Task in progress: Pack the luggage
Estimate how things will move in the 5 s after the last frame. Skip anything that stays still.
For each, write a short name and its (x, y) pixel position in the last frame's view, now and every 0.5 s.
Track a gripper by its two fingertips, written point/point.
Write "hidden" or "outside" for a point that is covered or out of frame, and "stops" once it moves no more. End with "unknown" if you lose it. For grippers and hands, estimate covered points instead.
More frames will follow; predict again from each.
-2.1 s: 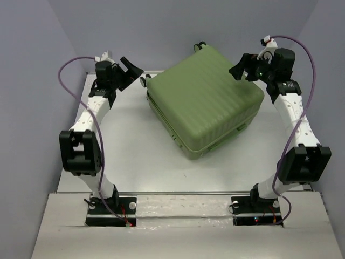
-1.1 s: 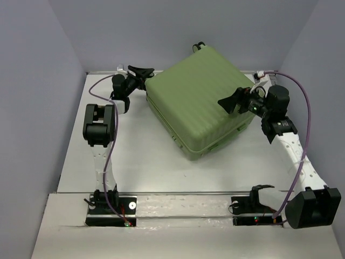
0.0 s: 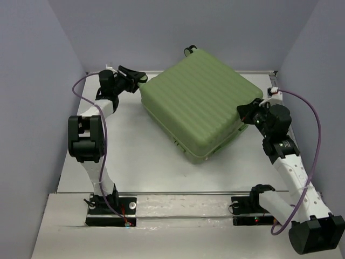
green hard-shell suitcase: (200, 105) (191, 103) (178, 100) (175, 99) (175, 99) (175, 99) (175, 99) (175, 98) (175, 97) (171, 93) (170, 93)
robot's left gripper: (143, 80)/(145, 73) (135, 87)/(137, 80) (115, 95)/(117, 87) (110, 99)/(116, 85) (134, 102)/(143, 99) (171, 149)/(177, 150) (179, 150)/(184, 151) (186, 144)/(191, 145) (193, 141)/(197, 142) (182, 133)/(194, 135) (109, 93)/(121, 83)
robot's right gripper: (239, 106)/(239, 106) (240, 120)/(240, 120) (221, 99)/(222, 99) (219, 133)/(219, 133) (212, 143)/(215, 142) (209, 146)/(212, 142) (202, 145)/(205, 142) (204, 143)/(204, 143) (199, 150)/(199, 150) (184, 144)/(184, 144) (182, 146)/(182, 146)

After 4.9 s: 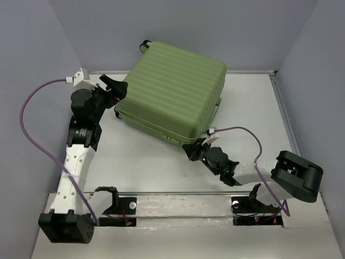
green hard-shell suitcase: (170, 93) (170, 93) (170, 93) (170, 93) (165, 92) (161, 90) (169, 94) stops
robot's left gripper: (113, 92)/(127, 83) (106, 96)/(115, 83) (108, 93)/(115, 80) (109, 90)/(112, 82) (106, 89)/(109, 81) (119, 99)/(123, 94) (189, 116)/(189, 116) (105, 108)/(115, 98) (114, 108)/(120, 96) (115, 102)/(119, 89) (114, 97)/(116, 89)
robot's right gripper: (182, 146)/(182, 146) (182, 146)/(182, 146) (182, 147)/(182, 147) (181, 147)/(181, 147) (170, 143)/(170, 143) (158, 141)/(158, 141) (214, 133)/(214, 133) (207, 144)/(210, 143) (201, 146)/(205, 144) (197, 148)/(205, 144) (195, 149)/(205, 145)

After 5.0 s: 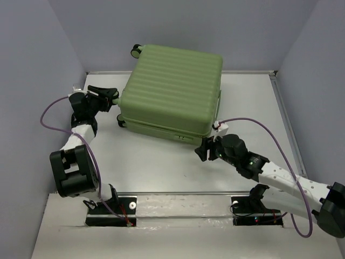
green hard-shell suitcase: (171, 94) (171, 94) (173, 96) (179, 100) (184, 103) (193, 106) (194, 102) (185, 93) stops
robot's left gripper: (114, 97)/(116, 89) (115, 97)/(116, 89) (117, 102)/(119, 94) (130, 111)/(132, 104) (128, 123)/(131, 115) (151, 132)/(156, 128) (172, 137)/(178, 138) (194, 138)/(201, 140) (138, 114)/(156, 113) (115, 111)/(133, 110) (118, 98)/(135, 101)
robot's right gripper: (195, 149)/(205, 145) (197, 142)/(207, 140) (197, 141)/(197, 141) (163, 141)/(163, 141) (136, 147)/(136, 147) (187, 150)/(198, 147) (226, 133)/(226, 133) (215, 116)/(223, 116) (214, 137)/(222, 136) (211, 140)/(217, 138) (208, 142)/(215, 140)

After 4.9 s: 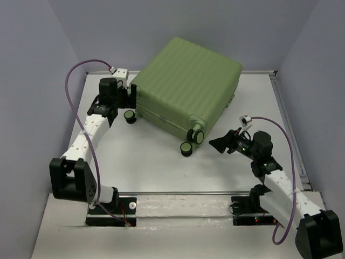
green hard-shell suitcase: (184, 92) (185, 93) (188, 93) (189, 93) (192, 96) (197, 97) (194, 97) (191, 98) stops
robot's left gripper: (116, 97)/(134, 99) (128, 96)/(137, 99) (133, 100)/(142, 102) (136, 103)/(145, 104) (147, 114)/(154, 114) (158, 122)/(164, 120) (152, 121)/(158, 119) (148, 120)/(153, 117) stops
robot's right gripper: (209, 142)/(215, 139) (207, 143)/(213, 141) (205, 141)/(210, 140) (208, 139)/(208, 139) (207, 143)/(207, 143) (160, 146)/(160, 146) (204, 153)/(209, 153) (222, 143)/(227, 147) (222, 146)/(230, 149) (218, 141)/(226, 143) (219, 141)/(223, 141)

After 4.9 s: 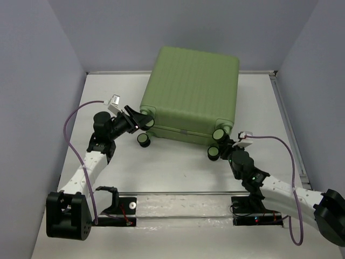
green hard-shell suitcase: (190, 98) (190, 97) (186, 94) (192, 96) (197, 98) (199, 99) (199, 99) (199, 99) (198, 97) (197, 98) (198, 101)
robot's left gripper: (148, 120)/(152, 116) (148, 119)/(153, 116) (139, 108)/(144, 104) (158, 125)/(162, 121) (168, 128)/(171, 124) (168, 128)/(172, 124) (168, 128)/(172, 124) (168, 129)/(171, 125) (173, 127)/(177, 122) (168, 124)/(172, 119) (173, 134)/(177, 129)
robot's right gripper: (219, 141)/(223, 141) (218, 139)/(218, 139) (186, 134)/(186, 134) (184, 141)/(184, 141) (164, 149)/(164, 149) (177, 146)/(178, 146) (188, 142)/(197, 141) (190, 135)/(191, 135) (161, 138)/(161, 138) (147, 133)/(147, 133) (162, 152)/(172, 147)

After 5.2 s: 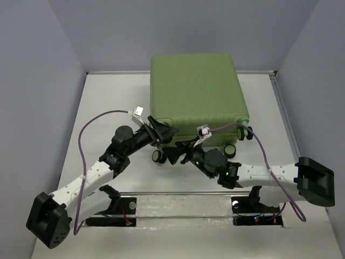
green hard-shell suitcase: (198, 102) (199, 102) (199, 101) (199, 101) (199, 101) (199, 100) (202, 102) (205, 104) (204, 105) (201, 105) (201, 106)
robot's left gripper: (172, 132)/(177, 128) (169, 130)/(175, 127) (157, 129)/(164, 126) (148, 146)/(154, 145) (156, 142)/(163, 142) (161, 138)/(164, 138) (161, 138)/(161, 138) (151, 133)/(151, 133) (147, 124)/(147, 124) (116, 110)/(131, 107) (105, 115)/(123, 114)
robot's right gripper: (163, 147)/(175, 142) (157, 137)/(172, 129) (158, 131)/(169, 126) (159, 132)/(169, 126) (157, 131)/(167, 126) (157, 130)/(167, 125) (159, 131)/(169, 126) (183, 143)/(192, 137) (177, 146)/(185, 139) (161, 149)/(175, 135) (241, 118)/(257, 112)

